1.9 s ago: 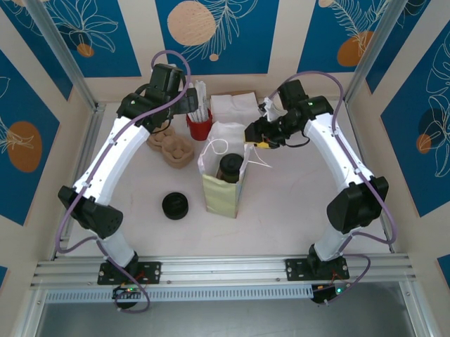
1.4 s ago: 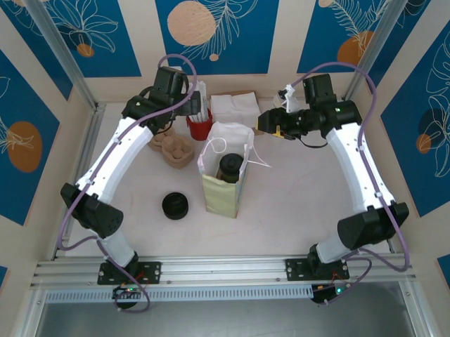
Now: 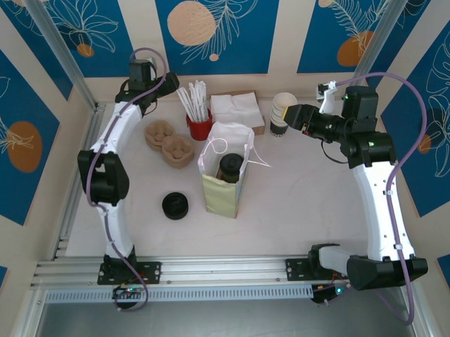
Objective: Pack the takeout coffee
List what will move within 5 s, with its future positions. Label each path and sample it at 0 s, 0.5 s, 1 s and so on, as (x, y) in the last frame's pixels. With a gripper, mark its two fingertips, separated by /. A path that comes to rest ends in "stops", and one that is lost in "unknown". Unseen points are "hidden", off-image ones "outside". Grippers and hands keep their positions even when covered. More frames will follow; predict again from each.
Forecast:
white wrapped straw: (188, 108) (188, 108) (188, 108) (188, 113) (186, 110) (190, 107) (198, 111) (201, 122) (205, 139) (210, 164) hidden
robot's left gripper: (157, 87)/(173, 80) (164, 84)/(176, 79) (169, 88)/(177, 85) (172, 101)/(179, 98) (174, 96)/(176, 95) (174, 84)/(175, 84) (181, 77)/(183, 77) (185, 95)/(187, 96) (186, 105)/(187, 106) (202, 133)/(203, 133) (212, 150)/(213, 151)
robot's right gripper: (283, 113)/(292, 117) (284, 112)/(292, 115) (282, 111)/(291, 115) (282, 112)/(290, 116) (283, 112)/(291, 116) (285, 112)/(294, 115) (291, 111)/(300, 114) (291, 111)/(300, 115) (291, 112)/(300, 116) (282, 105)/(292, 109) (261, 95)/(271, 98)

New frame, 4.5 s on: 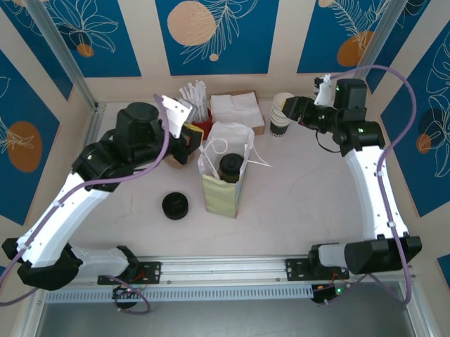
robot's left gripper: (201, 132)/(202, 133) (212, 150)/(213, 151) (213, 145)/(223, 152) (194, 141)/(208, 150) (189, 147)/(204, 156) (188, 150)/(204, 159) (183, 150)/(200, 159) stops
robot's right gripper: (283, 106)/(292, 110) (261, 95)/(271, 98) (242, 92)/(253, 93) (235, 96)/(245, 96) (232, 108)/(243, 106) (232, 109)/(245, 106) (233, 114)/(249, 110) (234, 117)/(250, 112) (234, 118)/(249, 113) (237, 116)/(244, 114) (238, 114)/(242, 113)

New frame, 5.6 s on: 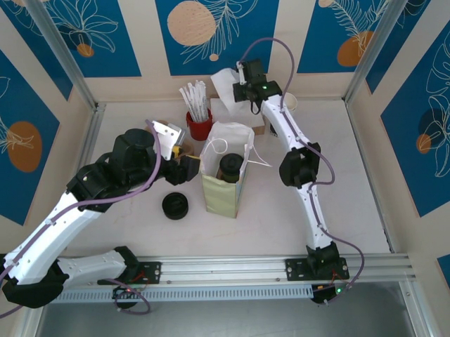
white paper napkin: (232, 91) (237, 67) (244, 74) (247, 96) (247, 112) (242, 120) (237, 126) (233, 136) (229, 147) (226, 156) (226, 161)
robot's left gripper: (182, 151)/(199, 160) (164, 147)/(186, 152) (185, 144)/(209, 156) (212, 130)/(227, 147) (210, 129)/(219, 139) (213, 130)/(223, 142) (215, 135)/(220, 141) (213, 137)/(214, 138) stops
robot's right gripper: (241, 89)/(241, 89) (248, 62)/(249, 62) (258, 75)/(259, 75) (270, 102)/(270, 102) (257, 116)/(257, 117) (254, 122)/(254, 123) (248, 129)/(248, 129) (243, 139)/(244, 139) (241, 152)/(241, 152) (236, 155)/(237, 155) (241, 157)/(242, 157)

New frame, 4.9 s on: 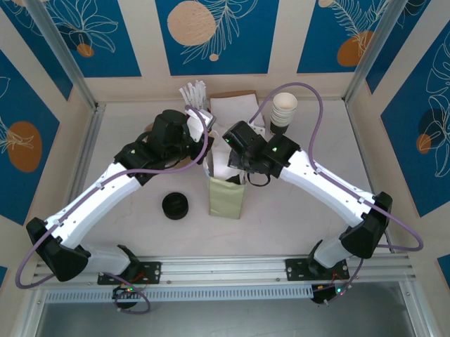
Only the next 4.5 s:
robot's left gripper: (211, 137)/(211, 137) (211, 138)/(211, 138) (210, 139)/(210, 139) (210, 141)/(210, 141) (209, 142)/(209, 142) (201, 135)/(217, 144) (195, 139)/(215, 150) (125, 142)/(156, 142) (107, 177)/(132, 169) (123, 165)/(148, 162)
robot's right gripper: (241, 157)/(242, 157) (239, 160)/(240, 160) (234, 145)/(244, 147) (224, 142)/(231, 144) (220, 150)/(226, 151) (227, 128)/(237, 130) (266, 115)/(277, 119) (294, 145)/(318, 151) (293, 162)/(317, 165) (286, 159)/(309, 160)

